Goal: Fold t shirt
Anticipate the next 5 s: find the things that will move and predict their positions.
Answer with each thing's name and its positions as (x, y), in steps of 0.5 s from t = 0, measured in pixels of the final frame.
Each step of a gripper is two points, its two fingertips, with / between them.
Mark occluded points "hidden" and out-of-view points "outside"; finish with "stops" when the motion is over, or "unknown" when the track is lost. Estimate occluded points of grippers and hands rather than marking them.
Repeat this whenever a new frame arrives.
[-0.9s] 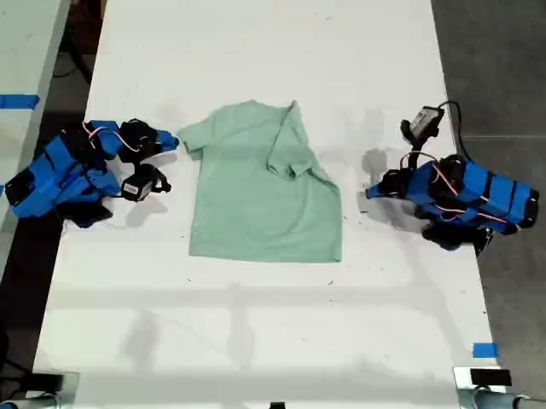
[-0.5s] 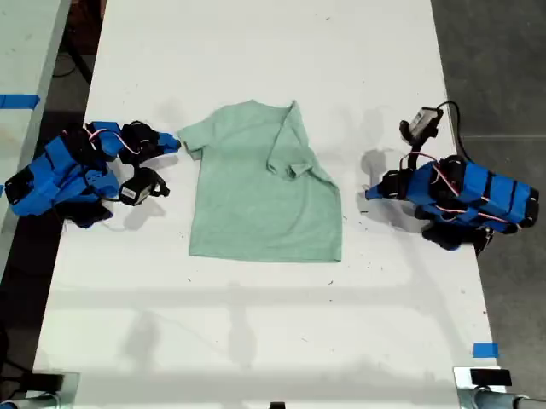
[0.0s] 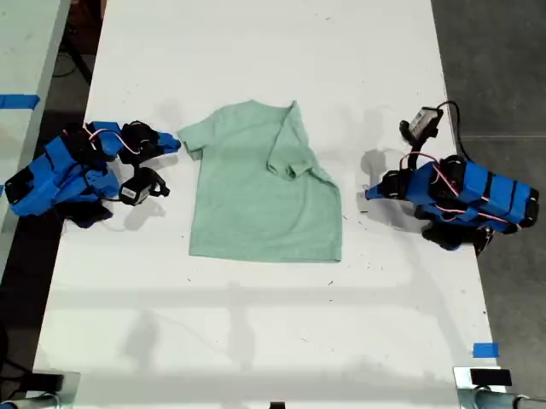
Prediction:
robot's left gripper: (178, 150)/(178, 150) (178, 150)/(178, 150) (175, 127)/(178, 127) (164, 104)/(177, 100) (171, 128)/(189, 124) (175, 144)/(192, 140) (181, 142)/(182, 142) (202, 130)/(203, 130) (235, 122)/(235, 122) (238, 154)/(238, 154) (237, 159)/(250, 166)

